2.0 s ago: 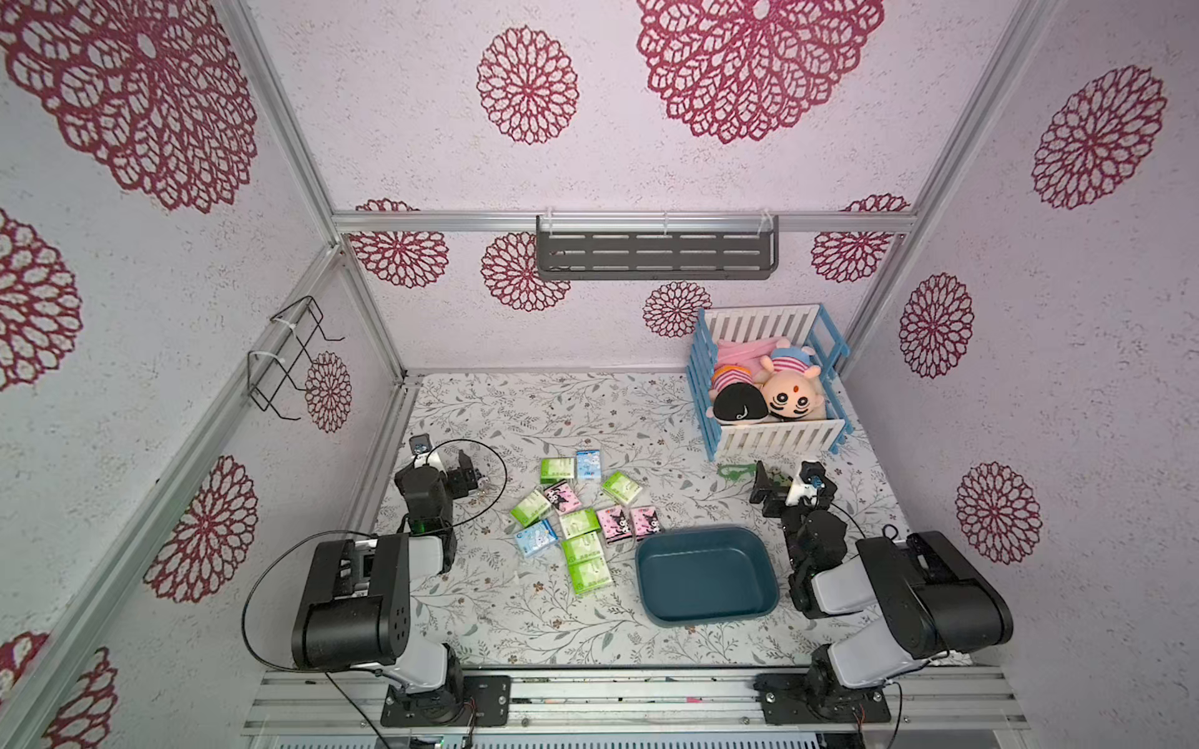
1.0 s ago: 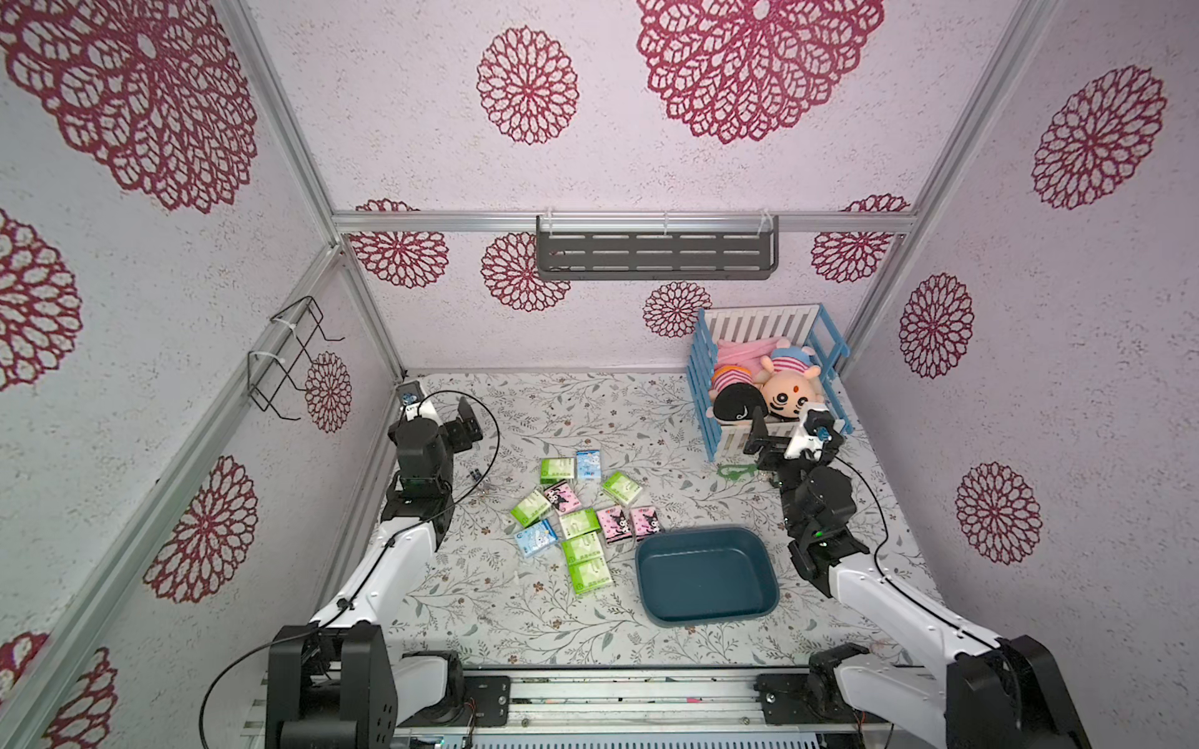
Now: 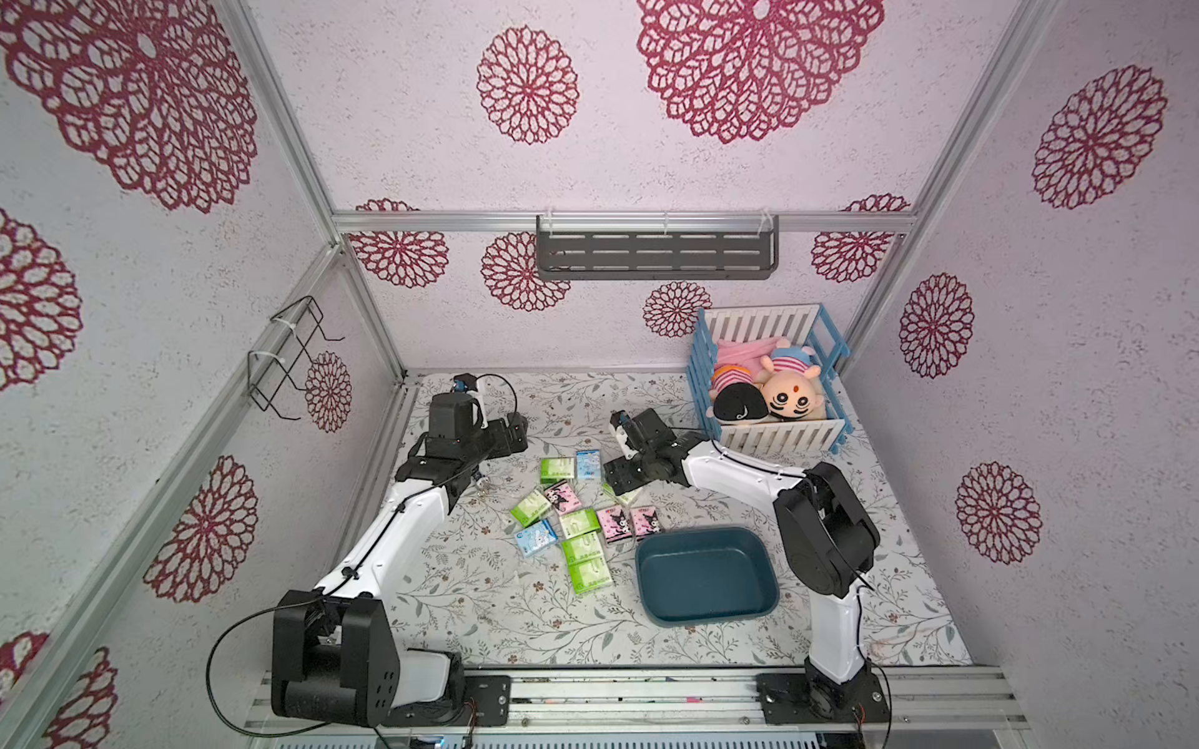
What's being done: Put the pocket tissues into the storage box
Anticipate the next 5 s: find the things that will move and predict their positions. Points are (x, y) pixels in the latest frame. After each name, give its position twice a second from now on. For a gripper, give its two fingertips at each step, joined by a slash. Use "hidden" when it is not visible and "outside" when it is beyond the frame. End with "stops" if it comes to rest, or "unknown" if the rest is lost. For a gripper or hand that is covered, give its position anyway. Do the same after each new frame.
green tissue pack: (622, 487) hidden hidden (669, 528) (665, 546) (661, 570) stops
robot's left gripper: (482, 430)/(526, 422) (482, 432)/(526, 424) (482, 433)/(525, 426) (491, 433)/(535, 427) (506, 432)/(549, 428) (504, 432)/(547, 430) (501, 432)/(545, 430) (483, 433)/(528, 431) (465, 438)/(508, 428) stops
robot's right gripper: (607, 479)/(637, 466) (605, 489)/(631, 477) (614, 484)/(630, 477) (656, 475)/(674, 473) (650, 562)/(668, 562) (646, 560)/(667, 563) (638, 561)/(669, 565) (641, 533)/(675, 531) (582, 462)/(616, 459) (570, 457)/(601, 455) (571, 466)/(601, 462)

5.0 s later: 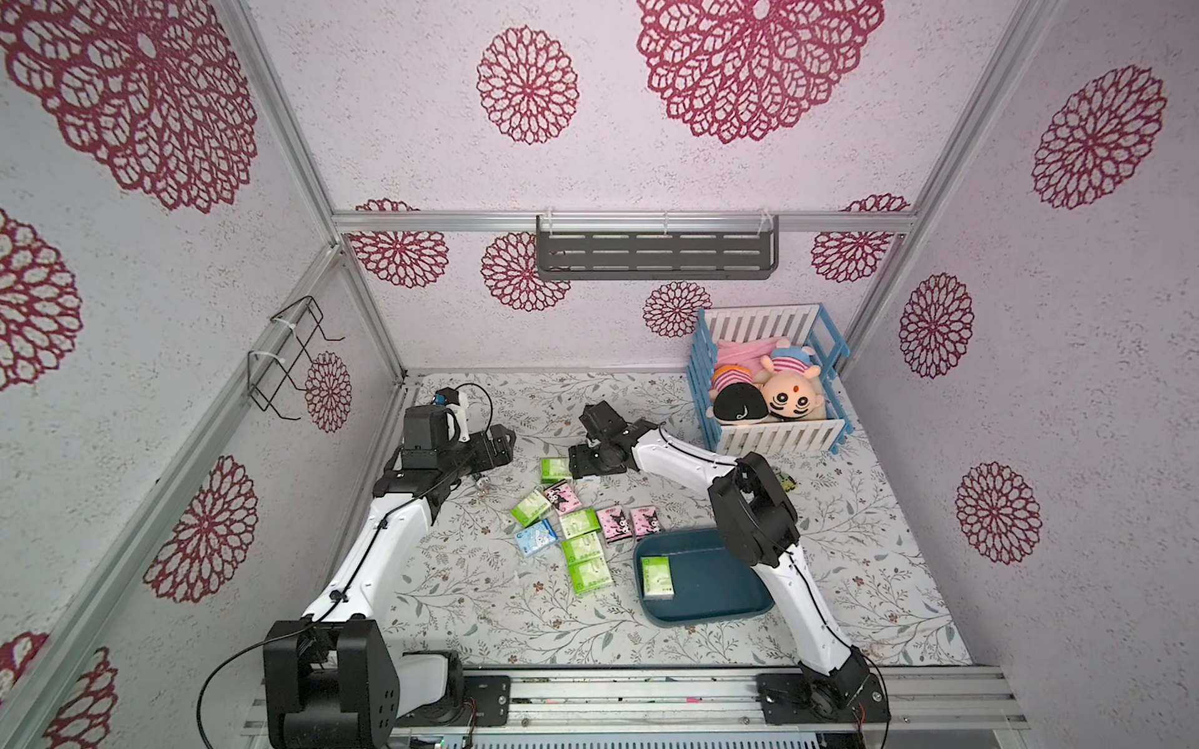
blue tissue pack: hidden hidden hidden (611, 449) (674, 497) (692, 549) (688, 570) (680, 571) hidden hidden hidden
robot's left gripper: (472, 447)/(513, 436) (471, 448)/(512, 437) (471, 448)/(512, 437) (473, 448)/(514, 438) (509, 437)/(550, 433) stops
robot's right gripper: (571, 466)/(601, 463) (581, 469)/(610, 466) (589, 468)/(610, 466) (598, 462)/(618, 460) (665, 497)/(686, 497) (681, 567)/(703, 567) (679, 574)/(702, 576) (664, 568)/(693, 570) (666, 563)/(693, 564) (668, 577)/(670, 577) (665, 592)/(666, 592)

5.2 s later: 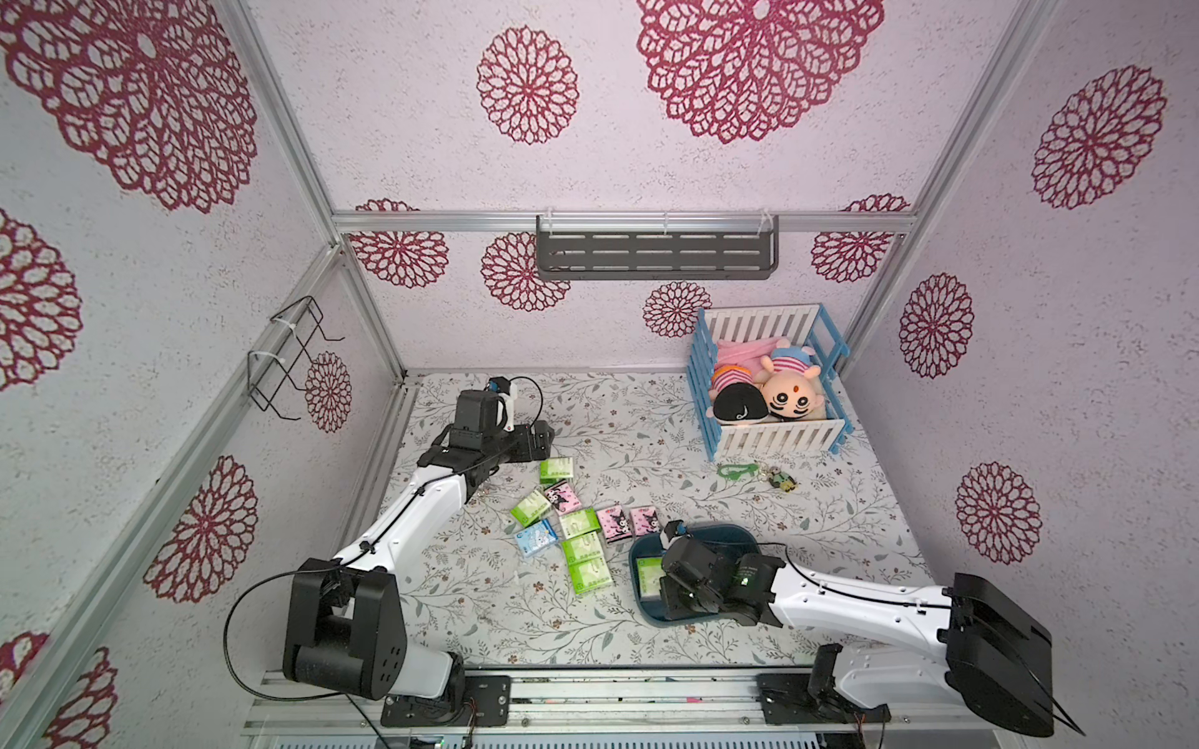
green tissue pack: (556, 470) (556, 470) (556, 470) (556, 470) (556, 470) (556, 471) (554, 472) (552, 473) (556, 472) (614, 486) (708, 529)
robot's left gripper: (511, 436)/(553, 433) (511, 439)/(553, 436) (510, 438)/(552, 435) (510, 438)/(552, 436) (509, 440)/(551, 437) (463, 434)/(505, 421) (464, 447)/(506, 434) (463, 447)/(506, 434) (463, 447)/(505, 434) (465, 446)/(508, 433) (479, 442)/(520, 430)
robot's right gripper: (665, 594)/(666, 594) (668, 602)/(669, 601) (665, 599)/(666, 598) (646, 574)/(665, 569) (621, 524)/(646, 520) (555, 477)/(581, 473) (544, 455)/(568, 453) (549, 464)/(569, 462) (555, 461)/(561, 461) (632, 448)/(637, 448) (725, 526)/(730, 528)

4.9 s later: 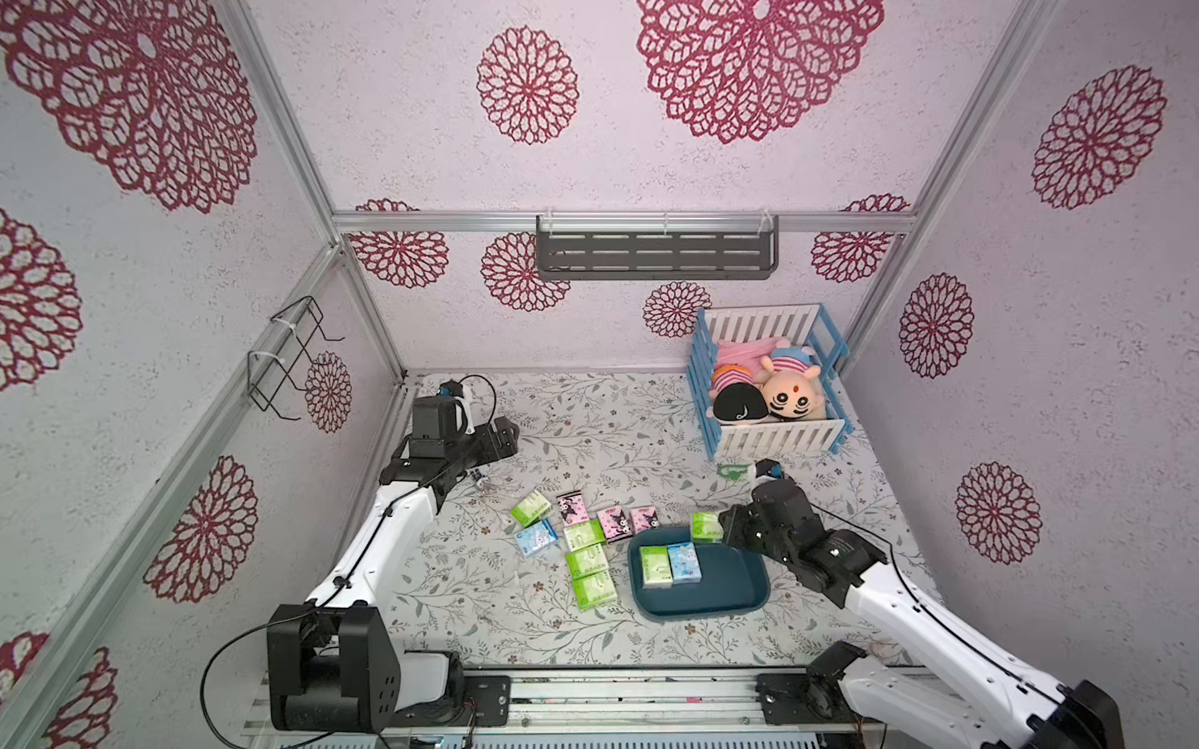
green tissue pack: (706, 526) (717, 549) (716, 548) (711, 551) (712, 553) (716, 558) hidden hidden hidden hidden (702, 552)
robot's right gripper: (720, 517)/(725, 518) (732, 542)/(738, 544) (729, 542)/(734, 545) (724, 542)/(734, 548) (718, 534)/(740, 544) (707, 547)/(730, 547) (701, 563)/(725, 558) (701, 561)/(723, 556) (702, 553)/(703, 553) (702, 550)/(703, 550) (703, 544)/(704, 544)

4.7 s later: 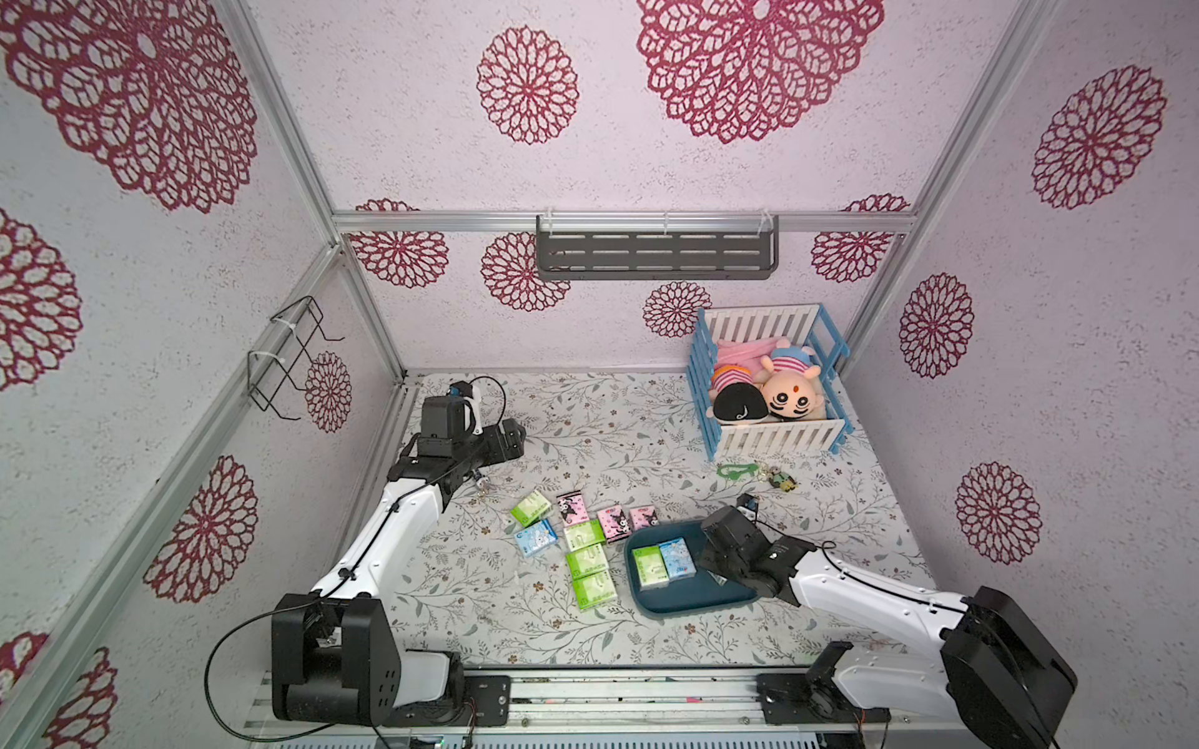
robot's right gripper: (710, 552)/(711, 552) (689, 532)/(706, 544) (718, 532)/(729, 539) (726, 547)/(727, 547) (711, 549)/(712, 549) (701, 550)/(715, 555) (687, 552)/(688, 552) (656, 605)/(657, 604) (645, 603)/(646, 602) (632, 593)/(633, 593) (644, 555)/(645, 555)

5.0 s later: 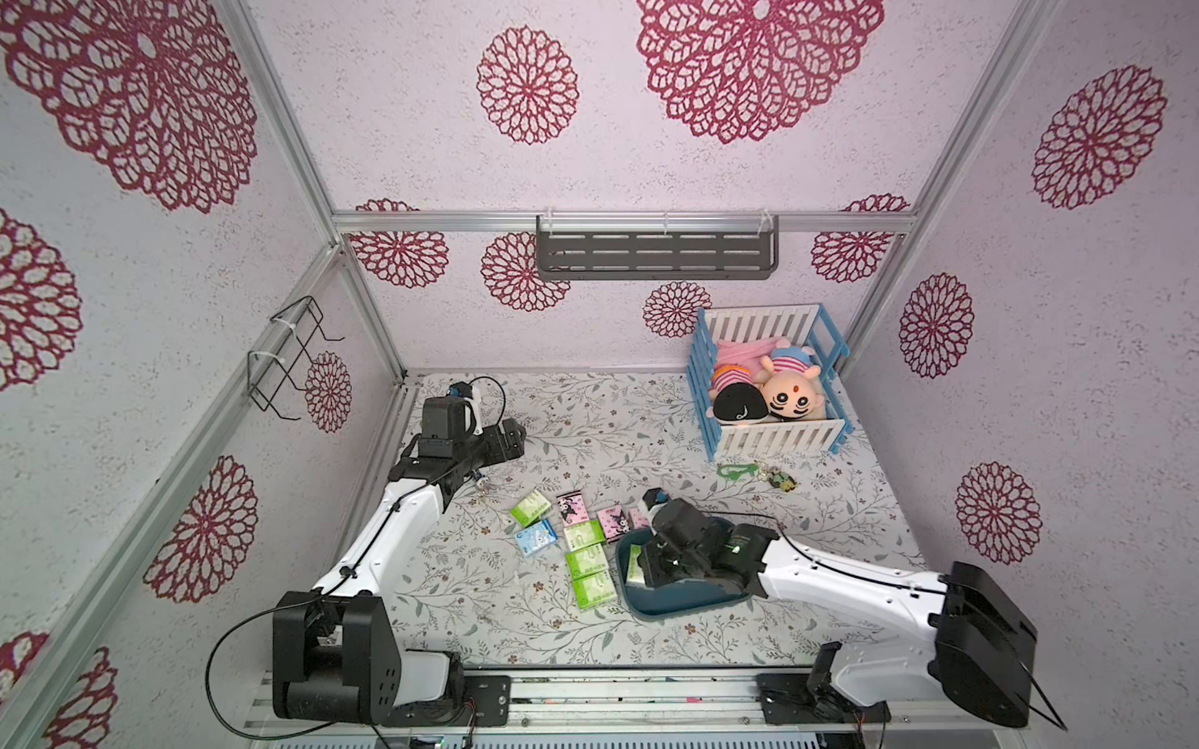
robot's right gripper: (639, 562)/(641, 562) (709, 554)/(710, 554) (726, 557)/(727, 557) (709, 547)/(710, 547) (698, 543)/(699, 543) (688, 540)/(699, 539) (659, 599)/(660, 599) (653, 610)/(654, 610) (647, 597)/(648, 597) (630, 579)/(645, 574) (616, 529)/(637, 524)

